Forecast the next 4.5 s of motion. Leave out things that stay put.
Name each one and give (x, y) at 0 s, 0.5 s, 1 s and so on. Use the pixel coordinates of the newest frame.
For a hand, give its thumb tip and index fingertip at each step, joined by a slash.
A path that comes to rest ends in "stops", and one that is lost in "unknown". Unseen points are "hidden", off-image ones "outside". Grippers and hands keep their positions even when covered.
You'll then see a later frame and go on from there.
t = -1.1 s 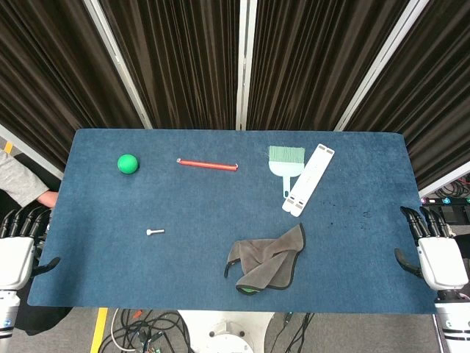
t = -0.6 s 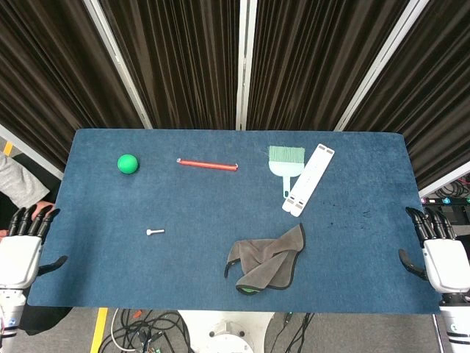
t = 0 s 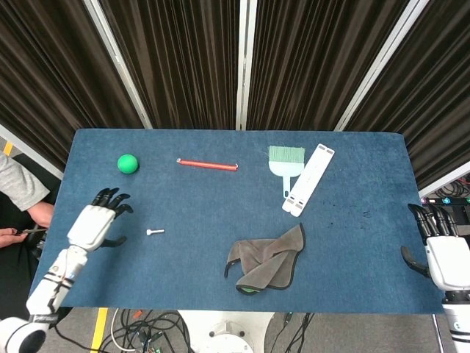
small white bolt: (155, 232) (155, 232) (155, 232) (156, 231) (158, 230) (160, 228) (158, 225) (154, 223) (151, 221) (150, 221)
left robot hand: (125, 238)/(132, 211) (149, 235)/(153, 220) (156, 235)/(159, 223) (158, 234)/(160, 226) (161, 233)/(163, 226) (163, 230)/(164, 223) (162, 227)/(162, 220) (158, 225)/(157, 219) (153, 224)/(152, 218) (152, 224)/(154, 212)
bystander's left hand: outside outside outside (47, 227)/(53, 230) (45, 227)/(51, 230) (36, 233)/(43, 237) (33, 234)/(40, 239) (32, 232)/(40, 237) (29, 235)/(36, 239) (28, 235)/(35, 240)

